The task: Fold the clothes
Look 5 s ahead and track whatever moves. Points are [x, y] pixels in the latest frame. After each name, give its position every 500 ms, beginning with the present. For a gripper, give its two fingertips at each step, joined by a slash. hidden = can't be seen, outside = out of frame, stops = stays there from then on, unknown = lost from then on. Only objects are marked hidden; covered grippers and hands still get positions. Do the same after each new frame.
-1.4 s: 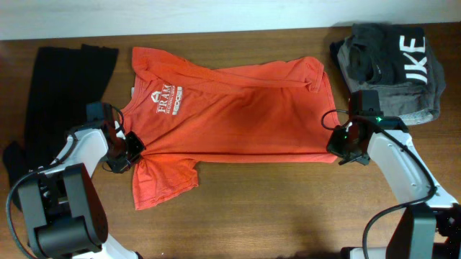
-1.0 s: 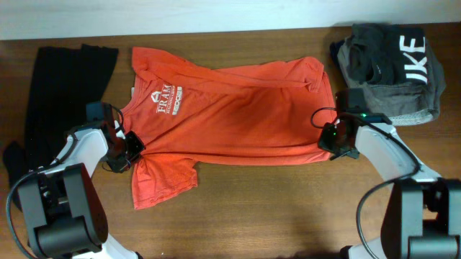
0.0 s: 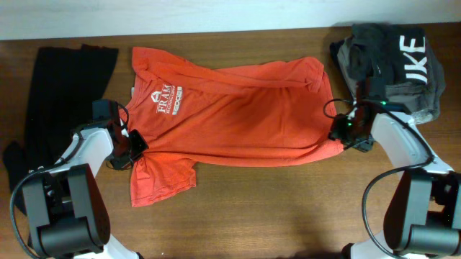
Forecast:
orange T-shirt with white logo: [222, 119] [222, 122] [223, 124] [222, 130] [216, 137] [215, 139] [215, 142] stops
robot's left gripper: [141, 156]/[141, 156] [141, 154]/[141, 154] [140, 155]/[142, 154] [144, 181]/[144, 181] [127, 182]/[127, 182] [122, 181]/[122, 181] [117, 180]/[130, 174] [120, 176]/[137, 169] [115, 173]/[132, 166] [123, 108]/[150, 104] [137, 87]/[162, 90]
robot's right gripper: [331, 136]/[349, 142] [335, 147]/[346, 151] [339, 160]/[339, 160] [343, 164]/[343, 164] [360, 168]/[360, 168] [364, 173]/[364, 173] [365, 169]/[365, 169] [362, 174]/[364, 175] [355, 177]/[368, 186] [338, 114]/[363, 122] [318, 103]/[337, 105]

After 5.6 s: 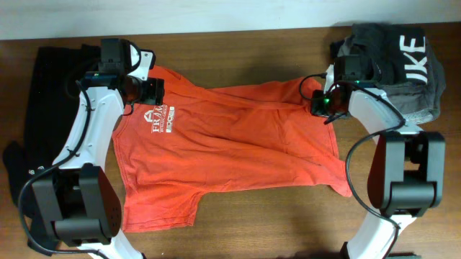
orange T-shirt with white logo: [215, 144] [215, 144] [215, 144] [215, 144] [215, 144] [216, 143] [218, 141] [218, 140] [220, 135] stops
robot's left gripper: [138, 89]/[163, 92] [138, 90]/[163, 92] [138, 91]/[163, 93] [138, 92]/[163, 94] [138, 92]/[163, 95] [136, 94]/[161, 96] [136, 94]/[161, 96] [136, 94]/[161, 96] [136, 93]/[161, 95] [135, 86]/[160, 88] [134, 91]/[153, 91]
robot's right gripper: [312, 108]/[320, 110] [309, 108]/[315, 109] [311, 109]/[311, 109] [310, 110]/[313, 110] [312, 112]/[312, 112] [323, 108]/[323, 108] [323, 55]/[324, 55] [316, 52]/[316, 52] [322, 24]/[323, 24] [303, 31]/[331, 39] [296, 62]/[325, 69]

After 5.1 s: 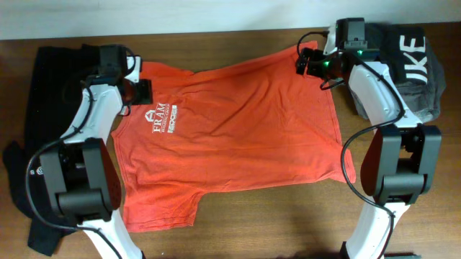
robot's left gripper: [131, 94]/[149, 92] [137, 90]/[146, 88] [136, 91]/[148, 88] [141, 87]/[144, 86] [136, 61]/[136, 61] [118, 44]/[145, 36] [108, 53]/[142, 44] [89, 84]/[131, 73] [100, 138]/[140, 122] [124, 180]/[156, 158] [148, 218]/[179, 204]
robot's right gripper: [296, 65]/[324, 72] [296, 67]/[324, 74] [296, 67]/[324, 74] [296, 67]/[324, 74] [296, 69]/[324, 75] [296, 69]/[324, 76] [309, 69]/[339, 77] [343, 98]/[380, 113] [348, 130]/[386, 150] [330, 162]/[361, 183] [324, 172]/[353, 192]

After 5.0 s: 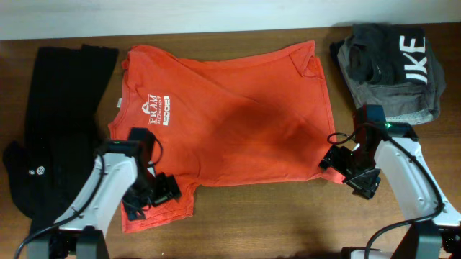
orange T-shirt with white logo: [218, 128] [218, 128] [218, 128] [218, 128] [218, 128] [218, 128] [218, 127] [218, 127] [221, 128] [230, 129] [236, 126]
robot's left gripper: [146, 217]/[177, 202] [162, 226]/[188, 216] [160, 224]/[185, 215] [164, 218]/[185, 208] [170, 217]/[179, 212] [175, 214]/[175, 214] [179, 204]/[179, 204] [179, 204]/[179, 204] [174, 195]/[174, 195] [160, 183]/[160, 183] [150, 183]/[150, 183]
robot's right gripper: [324, 172]/[353, 192] [324, 172]/[351, 189] [324, 170]/[351, 187] [325, 170]/[350, 185] [325, 169]/[349, 183] [326, 167]/[348, 180] [330, 167]/[347, 176] [328, 175]/[342, 182] [335, 184]/[335, 184] [348, 187]/[348, 187] [354, 185]/[354, 185]

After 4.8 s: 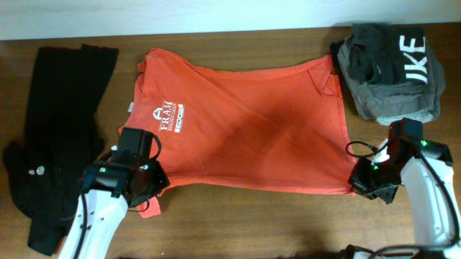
orange T-shirt with white logo: [236, 129] [236, 119] [236, 115] [235, 112] [235, 109] stops
robot's left gripper: [154, 187]/[154, 187] [148, 158]/[148, 158] [148, 142]/[148, 142] [143, 122]/[143, 122] [142, 123]/[142, 123] [145, 123]/[145, 123] [145, 121]/[145, 121] [136, 124]/[147, 118] [121, 127]/[144, 117] [119, 54]/[153, 50] [141, 43]/[169, 43]
robot's right gripper: [352, 189]/[353, 189] [354, 174]/[354, 174] [351, 158]/[351, 158] [344, 150]/[344, 150] [338, 140]/[338, 140] [339, 125]/[339, 125] [339, 122]/[339, 122] [334, 121]/[340, 124] [330, 114]/[351, 122] [333, 72]/[365, 76] [317, 80]/[349, 81]

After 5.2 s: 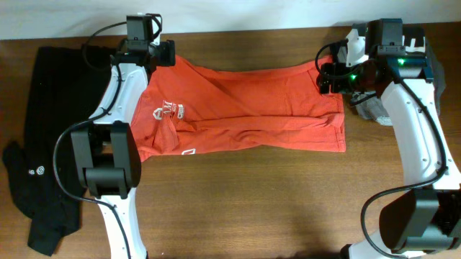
robot's left gripper: [144, 47]/[169, 47] [153, 61]/[168, 61] [147, 62]/[161, 62] [144, 60]/[161, 59] [153, 56]/[153, 56] [151, 63]/[151, 63] [156, 87]/[156, 87] [156, 107]/[169, 108] [133, 75]/[148, 73] [134, 85]/[147, 81] [142, 68]/[142, 68]

